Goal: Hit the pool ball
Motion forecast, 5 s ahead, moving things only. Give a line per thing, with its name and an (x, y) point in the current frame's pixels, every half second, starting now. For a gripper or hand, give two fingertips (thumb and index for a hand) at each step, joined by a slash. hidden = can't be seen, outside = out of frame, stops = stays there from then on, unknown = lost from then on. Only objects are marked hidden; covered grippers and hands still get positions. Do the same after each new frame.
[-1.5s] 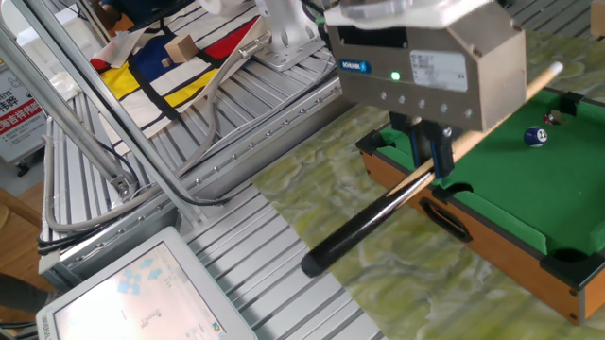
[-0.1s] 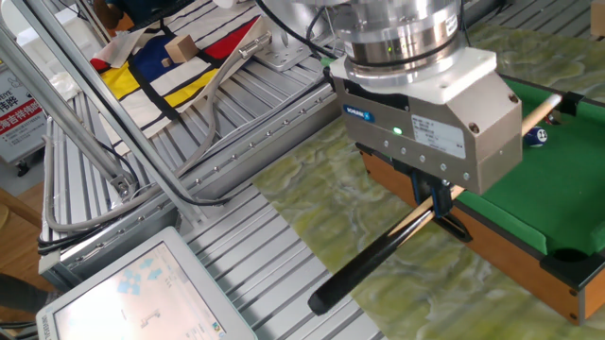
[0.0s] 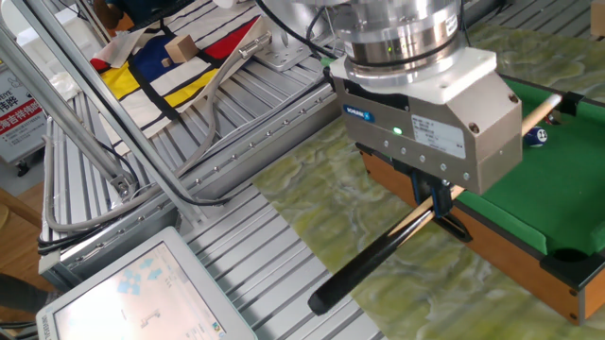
wooden pool cue with black handle: (438, 199) (441, 200) (444, 201) (447, 201) (442, 199) (436, 198) (393, 212) (352, 234) (348, 253) (362, 246) (372, 230)
robot gripper: (424, 207)/(442, 215) (428, 207)/(446, 215) (431, 208)/(450, 215) (434, 208)/(453, 215) (427, 206)/(446, 214) (421, 203)/(439, 213) (380, 216)/(396, 225) (341, 236)/(356, 247) (341, 255)/(355, 266) (351, 249)/(365, 259) (357, 233)/(371, 243)

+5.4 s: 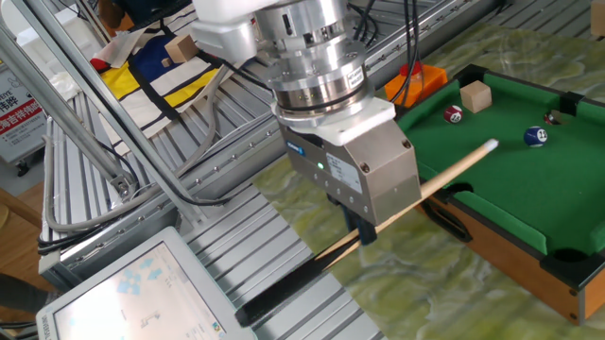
wooden pool cue with black handle: (370, 230) (357, 246) (354, 249) (360, 252) (370, 246) (378, 242) (382, 240) (386, 238) (389, 236) (394, 231) (398, 229)
robot gripper: (354, 233)/(369, 243) (346, 248)/(361, 258) (343, 250)/(359, 260) (348, 252)/(364, 262) (359, 247)/(374, 256) (366, 242)/(382, 251) (371, 240)/(387, 250) (375, 239)/(391, 248) (379, 237)/(395, 246) (383, 231)/(400, 241) (388, 229)/(405, 238)

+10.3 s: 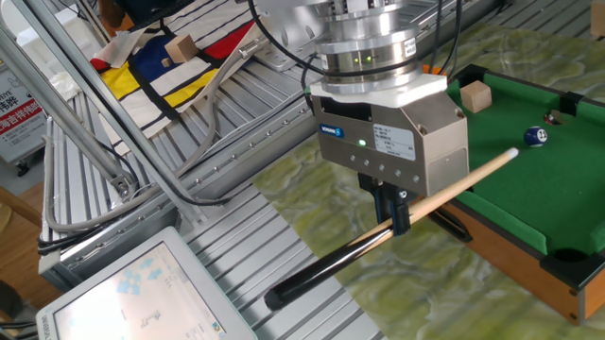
wooden pool cue with black handle: (395, 226) (398, 223) (401, 221) (403, 221) (406, 220) (410, 219) (415, 217) (419, 216) (414, 218) stops
robot gripper: (385, 225)/(402, 234) (387, 223)/(404, 232) (389, 222)/(406, 231) (392, 221)/(409, 231) (394, 221)/(411, 231) (398, 220)/(415, 230) (402, 219)/(419, 228) (406, 218)/(423, 228) (400, 219)/(418, 228) stops

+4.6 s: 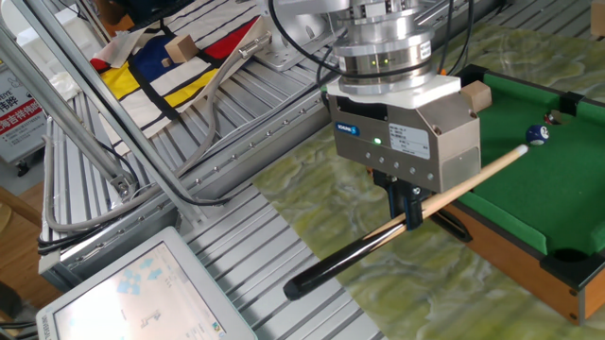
wooden pool cue with black handle: (409, 219) (413, 218) (415, 217) (425, 215) (434, 207) (433, 194) (431, 195) (427, 213) (478, 213) (524, 195) (557, 185)
blue pool ball: (537, 135) (537, 135) (537, 135) (543, 127) (553, 120) hidden hidden hidden hidden hidden hidden
robot gripper: (397, 219)/(414, 229) (400, 219)/(417, 228) (402, 219)/(419, 228) (410, 218)/(427, 227) (417, 213)/(433, 221) (416, 203)/(433, 211) (415, 203)/(433, 212) (412, 221)/(432, 230) (465, 227)/(491, 228) (518, 226)/(545, 223) (556, 219)/(583, 212)

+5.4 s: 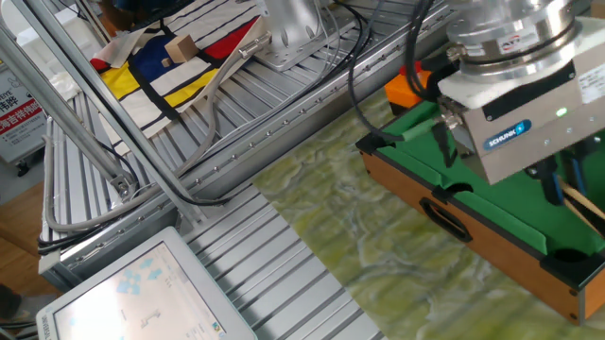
wooden pool cue with black handle: (559, 185) (560, 198) (565, 209) (579, 207) (572, 192) (565, 192) (565, 193) (562, 192) stops
robot gripper: (557, 204)/(579, 195) (560, 216)/(579, 205) (566, 226)/(583, 214) (581, 221)/(598, 209) (572, 205)/(589, 194) (564, 206)/(582, 196) (564, 207)/(582, 196) (560, 206)/(577, 195) (549, 207)/(576, 189) (533, 214)/(585, 179) (521, 217)/(588, 171)
human hand: outside outside (14, 104)/(19, 114) (21, 83)/(26, 94) (40, 81)/(46, 92) (81, 62)/(94, 71) (157, 24)/(172, 30) (213, 4)/(229, 6) (203, 5)/(221, 10) (167, 8)/(179, 17) (155, 12)/(169, 9)

